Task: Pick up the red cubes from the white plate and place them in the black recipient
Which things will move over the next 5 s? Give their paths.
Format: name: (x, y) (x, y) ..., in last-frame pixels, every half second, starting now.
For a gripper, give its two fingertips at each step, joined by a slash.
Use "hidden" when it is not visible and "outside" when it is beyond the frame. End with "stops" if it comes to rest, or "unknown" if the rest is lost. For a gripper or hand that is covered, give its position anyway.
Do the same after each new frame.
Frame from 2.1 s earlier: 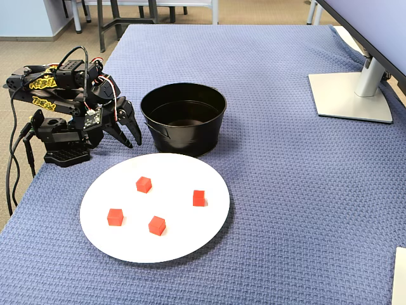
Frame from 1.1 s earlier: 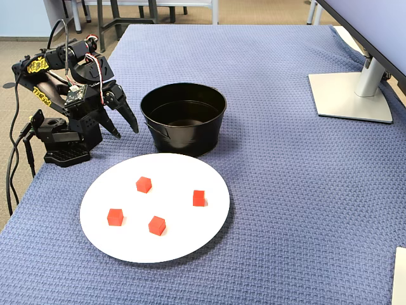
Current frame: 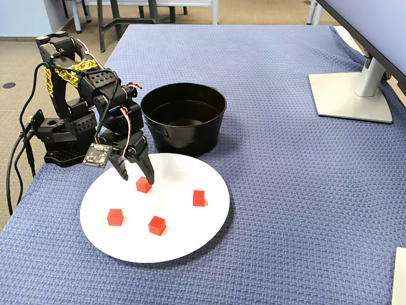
red cube: (144, 185) (143, 184) (143, 183) (145, 170) (165, 134) (186, 119) stops
red cube: (115, 217) (115, 217) (115, 217) (115, 217) (115, 217) (116, 217) (117, 216) (117, 216) (117, 216) (122, 206) (134, 180)
gripper: (130, 182)/(145, 185) (137, 190)/(150, 192) (144, 186)/(154, 187) (141, 176)/(143, 176) (174, 114)/(176, 114) (168, 112)/(188, 105) (129, 184)/(139, 184) (113, 197)/(127, 195) (109, 214)/(124, 211) (111, 220)/(127, 218) (109, 222)/(112, 222)

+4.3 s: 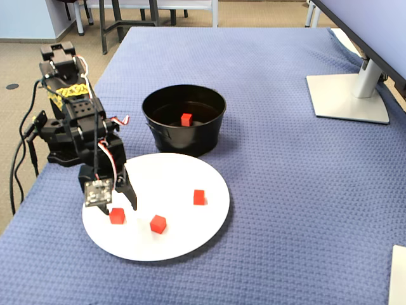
red cube: (117, 216) (129, 191) (141, 165) (159, 126) (177, 128) hidden hidden hidden hidden hidden hidden
red cube: (157, 226) (157, 226) (157, 226) (157, 226) (157, 226) (157, 226) (157, 226) (157, 226) (157, 226) (155, 225) (149, 223)
gripper: (111, 219)/(126, 217) (110, 222)/(121, 221) (110, 219)/(112, 219) (154, 135)/(156, 134) (166, 103)/(186, 95) (144, 177)/(162, 178) (144, 208)/(161, 211) (149, 220)/(164, 224) (151, 228)/(166, 231) (151, 229)/(157, 230) (150, 229)/(153, 229)

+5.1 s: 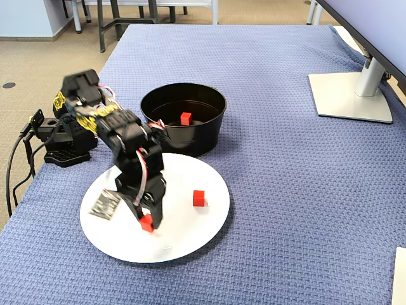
red cube: (199, 198) (199, 198) (199, 198) (199, 198) (199, 198) (199, 198) (199, 198) (199, 198) (199, 198) (197, 192) (195, 184)
gripper: (149, 227)/(151, 228) (159, 150)/(161, 150) (181, 94)/(185, 92) (182, 136)/(204, 128) (190, 179)/(210, 179) (193, 191)/(211, 191) (193, 200)/(208, 200) (191, 205)/(202, 205) (193, 206)/(203, 206) (192, 204)/(199, 204) (193, 203)/(195, 203)

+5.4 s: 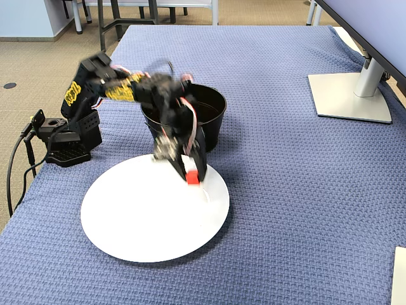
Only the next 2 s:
red cube: (193, 177) (174, 121) (185, 112) (202, 125) (202, 125)
gripper: (193, 187)/(196, 187) (164, 119)/(166, 119) (172, 99)/(191, 88) (148, 114)/(158, 110) (130, 142)/(136, 141)

